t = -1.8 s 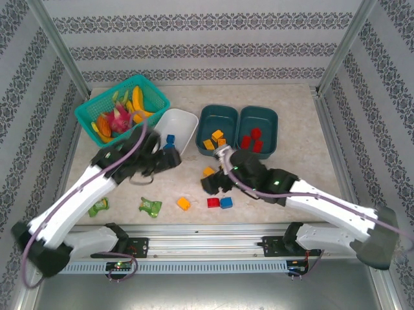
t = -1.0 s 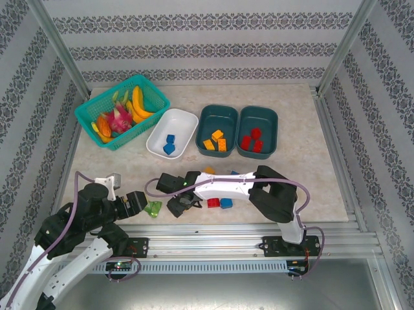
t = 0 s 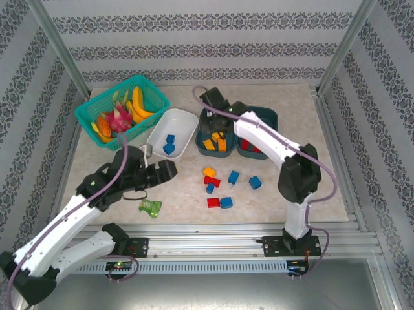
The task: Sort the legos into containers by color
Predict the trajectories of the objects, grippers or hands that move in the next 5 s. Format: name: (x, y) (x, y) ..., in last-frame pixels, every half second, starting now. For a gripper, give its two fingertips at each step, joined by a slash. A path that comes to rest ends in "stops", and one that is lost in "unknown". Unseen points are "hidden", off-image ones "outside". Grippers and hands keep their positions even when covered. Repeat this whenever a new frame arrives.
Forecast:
small blue lego brick: (210, 189) (210, 189) (210, 189) (210, 189) hidden hidden hidden (176, 141) (180, 141) stops
robot's left gripper: (160, 176)/(176, 170) (179, 152)/(195, 145) (183, 155)/(197, 151) (194, 175)/(207, 177) (204, 185)/(216, 189) (207, 189)/(213, 191) (198, 174)/(203, 176) (173, 140)/(179, 140) (177, 141)/(183, 140) (175, 138)/(186, 137) (166, 129)/(181, 126)
robot's right gripper: (204, 127)/(211, 127) (216, 120)/(222, 121) (211, 114)/(223, 116) (228, 137)/(241, 139) (240, 175)/(252, 179) (241, 177)/(253, 181) (237, 175)/(249, 178) (208, 153)/(220, 154) (206, 150)/(218, 151) (206, 151)/(218, 151) (210, 160)/(224, 158)

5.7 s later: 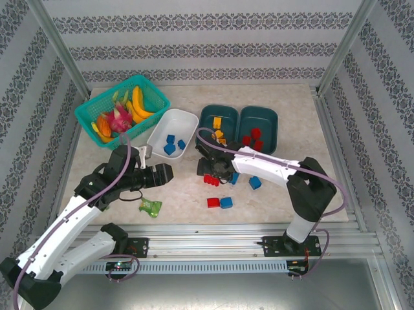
orange lego brick: hidden (209, 172) (209, 171) (207, 142) (210, 130) stops
robot's left gripper: (157, 175)/(173, 173) (154, 175)/(169, 173) (153, 176)/(169, 174) (159, 167)/(175, 164) (170, 152)/(186, 148) (171, 151)/(187, 147) (176, 149)/(193, 147) (209, 164)/(226, 168) (225, 174)/(240, 180) (229, 176)/(236, 179) (205, 142)/(212, 143)
robot's right gripper: (204, 171)/(222, 175) (202, 167)/(217, 172) (205, 168)/(214, 171) (206, 136)/(215, 138) (210, 123)/(217, 127) (208, 124)/(216, 128) (209, 114)/(221, 120) (243, 151)/(258, 157) (256, 182)/(273, 189) (257, 187)/(273, 194) (239, 173)/(254, 177)

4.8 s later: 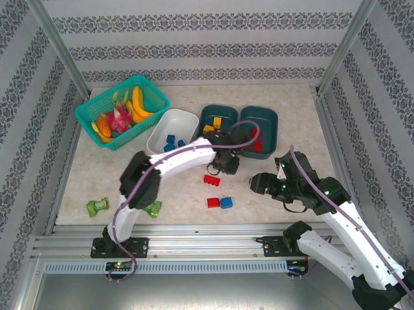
long red lego brick: (212, 180) (212, 180) (212, 180) (212, 180) (212, 180) (212, 180) (212, 179) (236, 149) (252, 123) stops
robot's left gripper: (224, 167)/(231, 170) (178, 130)/(185, 129) (181, 131)/(188, 130) (179, 130)/(192, 127) (161, 144)/(179, 138) (152, 170)/(168, 164) (151, 173)/(167, 166) (175, 166)/(192, 163) (206, 147)/(223, 146) (215, 145)/(232, 145) (215, 145)/(232, 145)
robot's right gripper: (253, 185)/(269, 191) (212, 152)/(227, 155) (202, 138)/(217, 141) (206, 140)/(222, 143) (205, 170)/(220, 163) (206, 185)/(217, 175) (210, 182)/(213, 178) (230, 141)/(235, 140) (251, 122)/(255, 123) (247, 121)/(252, 122) (247, 118)/(256, 123)

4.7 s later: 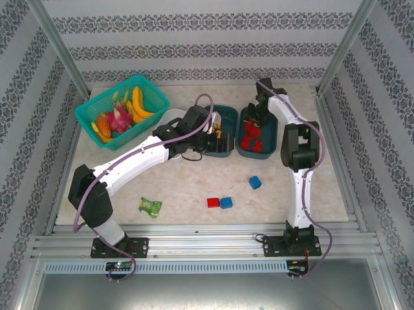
blue lego brick: (255, 183) (255, 183) (255, 183) hidden hidden hidden hidden (177, 129) stops
robot's left gripper: (215, 145)/(232, 145) (216, 149)/(233, 151) (238, 173)/(254, 183) (248, 176)/(262, 188) (249, 180)/(256, 186) (227, 146)/(236, 150) (172, 126)/(181, 125) (171, 128)/(181, 127) (169, 126)/(184, 124) (154, 145)/(171, 139) (138, 186)/(154, 177)
robot's right gripper: (247, 121)/(254, 124) (249, 111)/(259, 116) (267, 153)/(280, 162) (277, 180)/(292, 195) (277, 181)/(291, 195) (255, 146)/(266, 157) (202, 131)/(214, 139) (195, 127)/(207, 135) (203, 147)/(217, 150) (204, 203)/(212, 187) (211, 211)/(212, 192)

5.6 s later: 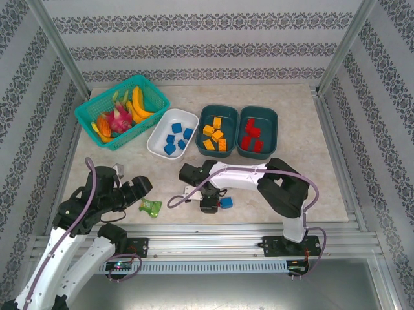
red lego brick: (213, 203) (213, 200) hidden (263, 124) (261, 124) (261, 126) (261, 126) (261, 126) (261, 126) (261, 126) hidden
robot's left gripper: (136, 196)/(151, 185) (138, 194)/(153, 184) (166, 174)/(181, 166) (205, 147)/(222, 144) (213, 146)/(229, 145) (212, 157)/(229, 160) (221, 188)/(232, 204) (221, 196)/(227, 214) (224, 200)/(228, 210) (224, 201)/(227, 207) (198, 158)/(204, 162)
robot's right gripper: (211, 209)/(212, 197) (210, 203)/(211, 196) (232, 137)/(238, 134) (260, 122)/(266, 122) (258, 121)/(266, 121) (256, 110)/(270, 111) (257, 155)/(270, 164) (264, 188)/(271, 204) (266, 192)/(272, 209) (266, 187)/(274, 203) (258, 142)/(266, 158)

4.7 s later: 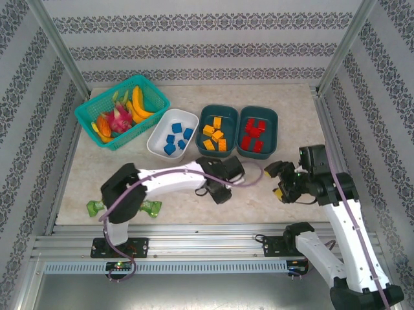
long red lego brick: (250, 125) (250, 125) hidden hidden hidden hidden (250, 125) (250, 122) (250, 113) stops
red lego brick: (261, 126) hidden hidden (261, 126) (261, 126) (261, 126) (261, 126) (261, 123) (261, 114) stops
dark teal plastic bin: (257, 132) (257, 132) (257, 132) (257, 132) (257, 132) (257, 132) (257, 132) (257, 130) (257, 119) stops
robot's left gripper: (219, 191)/(223, 197) (180, 143)/(187, 146) (179, 118)/(186, 119) (182, 123)/(189, 123) (181, 123)/(192, 123) (161, 110)/(184, 106) (111, 158)/(137, 153) (101, 175)/(125, 173) (109, 152)/(132, 149) (110, 148)/(133, 145) (119, 145)/(141, 143)
robot's right gripper: (266, 174)/(274, 190) (241, 128)/(250, 142) (217, 122)/(226, 134) (220, 118)/(228, 130) (220, 119)/(229, 130) (230, 120)/(243, 128) (258, 140)/(282, 144) (270, 150)/(293, 152) (269, 140)/(291, 141) stops

